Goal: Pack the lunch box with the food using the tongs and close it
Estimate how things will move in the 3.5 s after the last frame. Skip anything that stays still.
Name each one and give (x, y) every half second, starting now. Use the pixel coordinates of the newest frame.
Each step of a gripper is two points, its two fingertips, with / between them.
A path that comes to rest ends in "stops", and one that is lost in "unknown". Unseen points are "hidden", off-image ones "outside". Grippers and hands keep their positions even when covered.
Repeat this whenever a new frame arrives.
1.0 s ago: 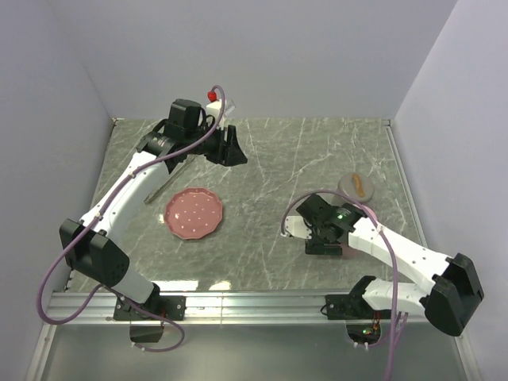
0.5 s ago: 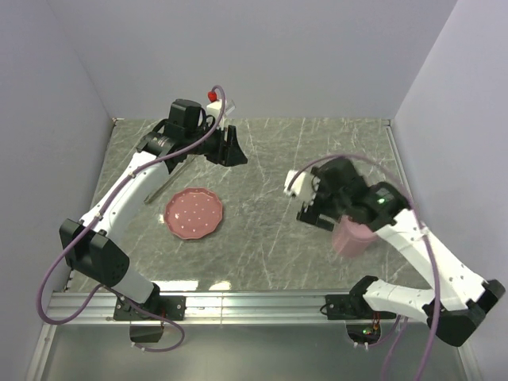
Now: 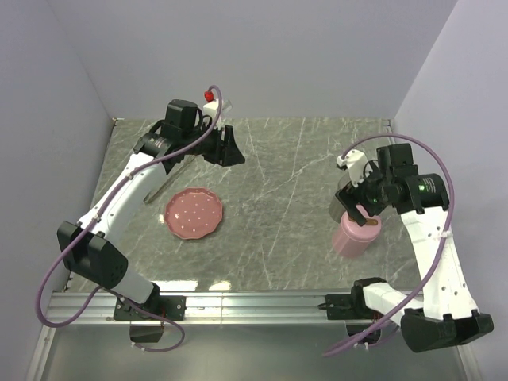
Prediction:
robot's left gripper: (234, 155)/(245, 160) (233, 156)/(244, 160) (233, 156)/(244, 160) (233, 156)/(244, 160) (234, 157)/(245, 161) (233, 157)/(244, 160) (228, 156)/(241, 160) (193, 146)/(213, 148)
robot's right gripper: (350, 216)/(369, 197) (360, 226)/(375, 214) (359, 237)/(372, 227) (362, 222)/(376, 211) (354, 197)/(368, 189) (352, 198)/(366, 192) (355, 181)/(371, 174) (302, 172)/(320, 158)

